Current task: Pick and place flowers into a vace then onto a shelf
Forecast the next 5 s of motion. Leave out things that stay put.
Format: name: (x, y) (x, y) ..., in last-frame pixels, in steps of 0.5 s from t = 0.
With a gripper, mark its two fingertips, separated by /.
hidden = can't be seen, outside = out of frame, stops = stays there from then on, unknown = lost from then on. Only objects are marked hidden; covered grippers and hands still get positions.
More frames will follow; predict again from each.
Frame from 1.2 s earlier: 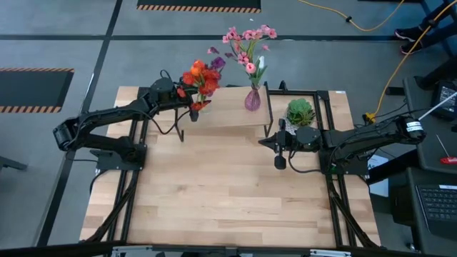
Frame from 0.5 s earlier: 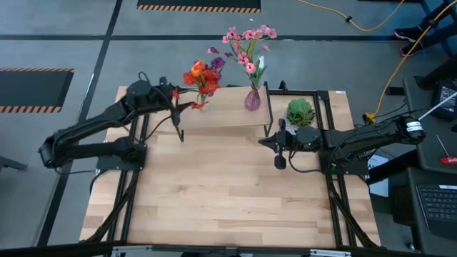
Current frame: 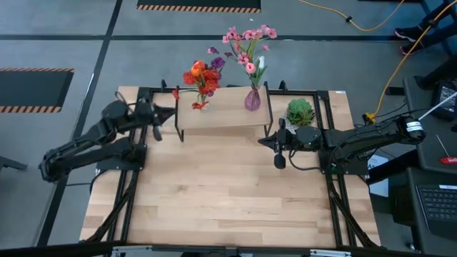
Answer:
robot's left gripper: (177, 109)/(177, 111) (172, 118)/(172, 118) (178, 124)/(178, 124) (178, 123)/(178, 123) stops
robot's right gripper: (258, 142)/(258, 141) (258, 141)/(258, 141) (260, 140)/(260, 140) (277, 135)/(277, 135) (284, 140)/(284, 140) (285, 140)/(285, 140) (285, 140)/(285, 140) (285, 142)/(285, 142) stops

